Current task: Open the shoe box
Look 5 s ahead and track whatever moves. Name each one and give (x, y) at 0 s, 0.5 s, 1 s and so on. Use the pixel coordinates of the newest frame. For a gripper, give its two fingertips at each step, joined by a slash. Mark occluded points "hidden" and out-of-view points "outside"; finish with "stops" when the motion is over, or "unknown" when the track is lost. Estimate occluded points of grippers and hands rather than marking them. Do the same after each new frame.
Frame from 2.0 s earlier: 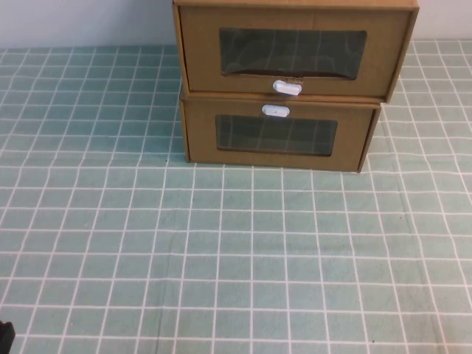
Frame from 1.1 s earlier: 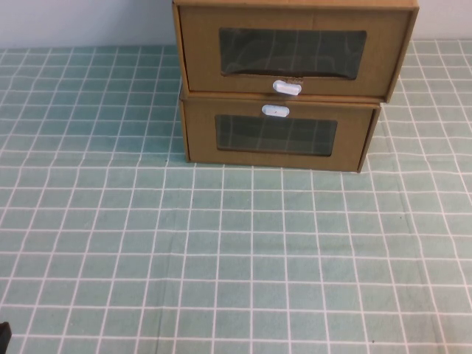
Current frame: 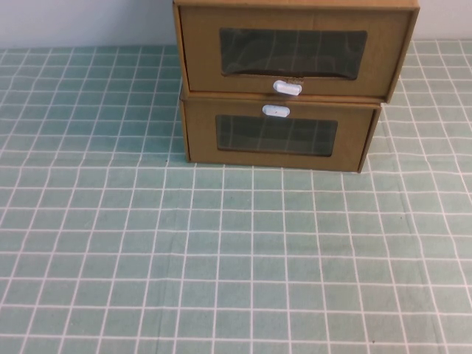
brown cardboard shoe box drawer with window: (294, 53) (294, 53) (294, 53) (294, 53) (294, 53) (294, 53) (296, 56) (297, 60) (298, 63) stops
right gripper: outside outside outside outside (359, 127)/(376, 109) (360, 126)/(377, 108) (348, 119)/(369, 101) (329, 122)/(347, 88) (301, 114)/(308, 66) (284, 118)/(292, 80) (288, 112)/(293, 91)

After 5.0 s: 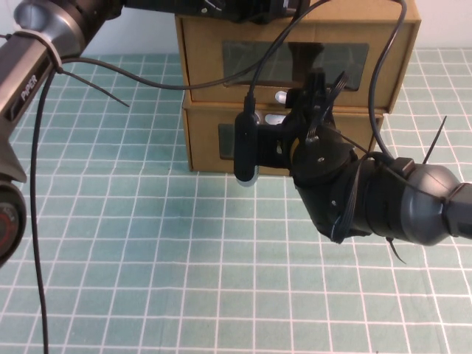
brown cardboard shoe box drawer with window: (296, 63) (298, 63) (299, 64) (297, 67) (296, 78) (296, 95) stops
right gripper: (288, 112)/(293, 91) (286, 107)/(289, 89) (285, 103)/(287, 89) (283, 107)/(285, 94) (281, 130)/(283, 117) (281, 188)/(286, 173) (277, 221)/(286, 204) outside outside outside outside

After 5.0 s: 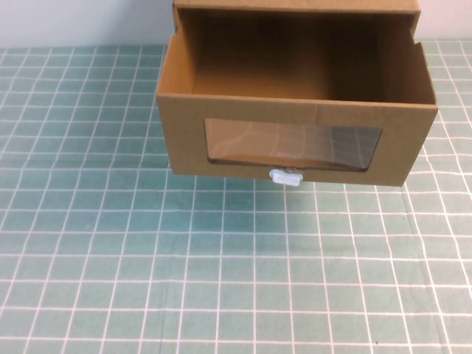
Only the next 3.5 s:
left gripper: outside (38, 291)/(29, 284) (12, 290)/(7, 285) (4, 319)/(1, 314) (7, 327)/(2, 322) stops

